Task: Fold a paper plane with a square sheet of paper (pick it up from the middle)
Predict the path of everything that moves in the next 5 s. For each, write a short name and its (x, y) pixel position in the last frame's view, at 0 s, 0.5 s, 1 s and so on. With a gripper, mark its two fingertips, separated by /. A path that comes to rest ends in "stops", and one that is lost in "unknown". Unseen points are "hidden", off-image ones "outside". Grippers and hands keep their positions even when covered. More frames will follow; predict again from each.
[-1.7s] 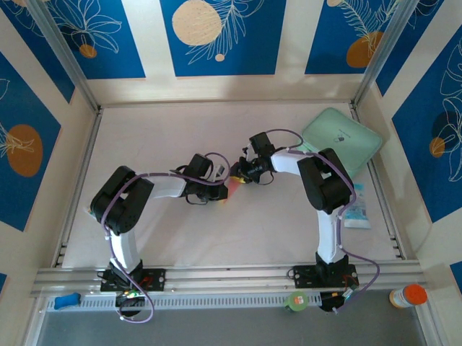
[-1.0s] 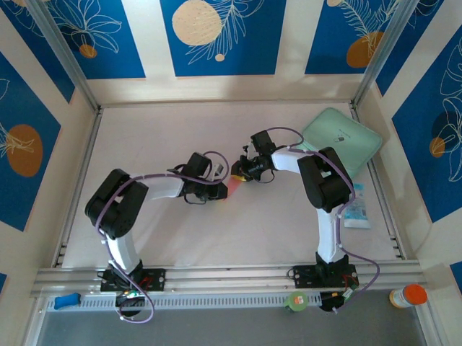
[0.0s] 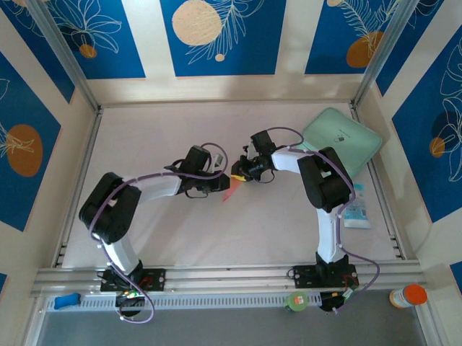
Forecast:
robot's left gripper: (227, 186)/(230, 185) (230, 191)/(232, 191) (229, 195)/(230, 195) (231, 195)/(232, 195) (230, 197)/(231, 197) (228, 199)/(229, 199) (224, 205)/(225, 205) (228, 192)/(229, 192) (232, 195)/(232, 195) (231, 195)/(231, 195) (229, 201)/(229, 201)

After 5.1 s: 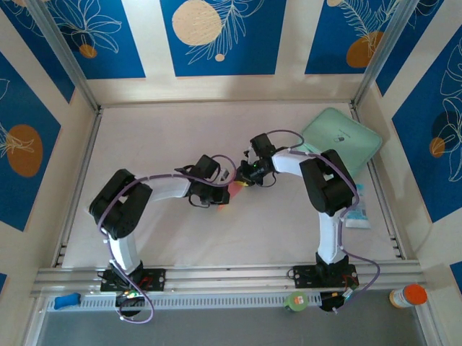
robot's left gripper: (228, 202)/(229, 202) (230, 196)/(230, 196) (229, 197)/(229, 197) (228, 197)/(228, 197) (228, 197)/(229, 197) (228, 197)/(228, 197) (229, 197)/(229, 197) (228, 198)/(228, 198) (219, 210)/(219, 210) (213, 215)/(213, 215) (227, 195)/(227, 195)
robot's right gripper: (235, 181)/(238, 182) (233, 183)/(235, 184) (235, 187)/(237, 187) (239, 186)/(240, 186) (256, 174)/(257, 175) (252, 170)/(253, 171) (235, 187)/(236, 187) stops

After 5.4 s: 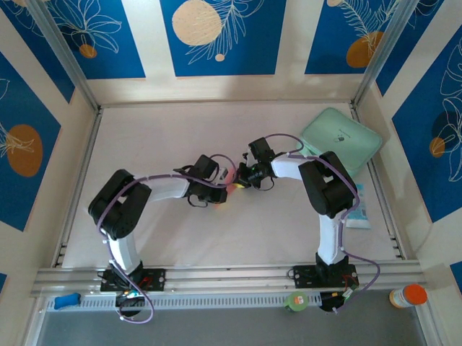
pink folded paper plane: (232, 185) (233, 185) (235, 185) (236, 186) (235, 187) (235, 187) (235, 187) (219, 179) (219, 186) (219, 191) (219, 190)
robot's left gripper: (224, 199)/(224, 199) (218, 207)/(219, 207) (209, 216)/(209, 216) (178, 180)/(199, 178) (168, 178)/(191, 174) (170, 183)/(192, 179) (170, 183)/(192, 179) (168, 181)/(188, 173) (173, 190)/(186, 181) (197, 193)/(204, 187) (207, 190)/(212, 186)
robot's right gripper: (235, 183)/(235, 183) (234, 184)/(234, 184) (234, 184)/(234, 184) (235, 168)/(244, 169) (232, 177)/(246, 180) (237, 183)/(250, 187) (244, 185)/(246, 186) (226, 173)/(226, 173) (222, 186)/(222, 186) (228, 188)/(228, 188) (228, 188)/(228, 188)

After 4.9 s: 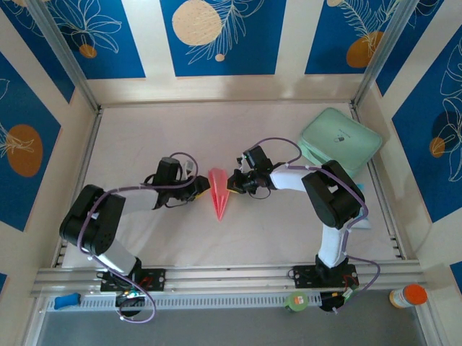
pink folded paper plane: (219, 190) (218, 186) (216, 177) (216, 180) stops
robot's left gripper: (206, 191)/(211, 187) (209, 190)/(209, 190) (201, 181)/(201, 181) (197, 184)/(201, 182) (201, 186)/(206, 183) (207, 189)/(215, 185) (213, 192)/(221, 189) (217, 193)/(225, 191) (215, 194)/(226, 194) (215, 193)/(225, 194) (213, 193)/(219, 193)
robot's right gripper: (228, 188)/(228, 188) (229, 188)/(229, 188) (232, 175)/(232, 175) (232, 180)/(232, 180) stops

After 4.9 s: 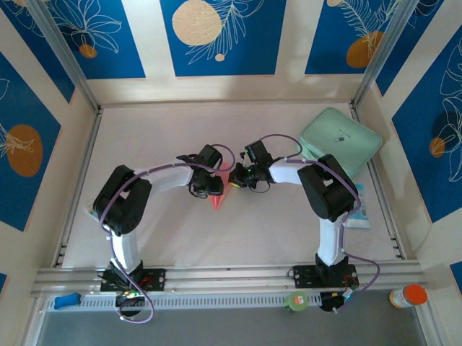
pink folded paper plane: (217, 182) (217, 182) (218, 181) (219, 171) (222, 155) (221, 152) (219, 152) (218, 150) stops
robot's left gripper: (213, 193)/(219, 193) (212, 192)/(218, 192) (215, 191)/(219, 191) (216, 180)/(218, 180) (217, 160)/(219, 160) (217, 159)/(220, 159) (212, 159)/(220, 159) (210, 158)/(220, 157) (210, 156)/(220, 155) (206, 142)/(219, 140) (155, 141)/(182, 137)
robot's right gripper: (230, 181)/(230, 181) (230, 181)/(230, 181) (229, 181)/(231, 182) (242, 171)/(253, 177) (254, 177)/(266, 182) (257, 177)/(269, 182) (258, 176)/(270, 181) (258, 176)/(270, 181) (258, 176)/(270, 181) (260, 172)/(274, 178) (283, 147)/(308, 154)

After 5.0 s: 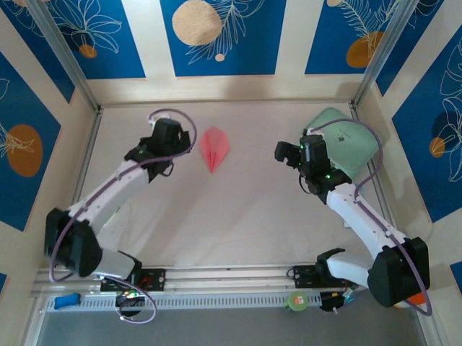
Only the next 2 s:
robot's left gripper: (154, 141)/(181, 137) (116, 175)/(143, 170) (134, 167)/(159, 167) stops
robot's right gripper: (284, 147)/(309, 154) (305, 164)/(331, 168) (295, 161)/(319, 161) stops

